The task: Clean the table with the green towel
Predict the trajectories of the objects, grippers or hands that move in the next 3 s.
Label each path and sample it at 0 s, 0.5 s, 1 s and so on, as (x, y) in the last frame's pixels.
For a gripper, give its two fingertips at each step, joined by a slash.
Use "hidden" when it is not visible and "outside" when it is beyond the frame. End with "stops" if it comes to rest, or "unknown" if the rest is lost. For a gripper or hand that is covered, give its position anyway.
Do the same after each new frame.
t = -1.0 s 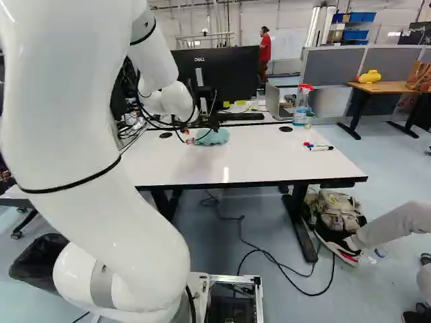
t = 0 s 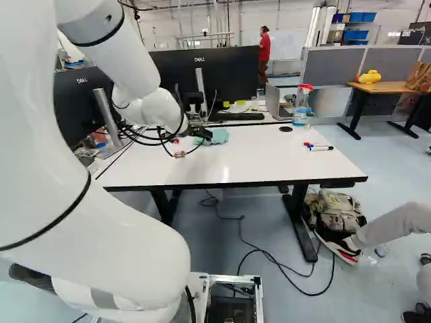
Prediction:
black robot gripper: (211, 137)/(204, 133) (212, 138)/(205, 133) (213, 139)/(205, 135) (214, 142)/(206, 139) (215, 148)/(207, 145) (216, 153)/(209, 149) (216, 157)/(210, 152)

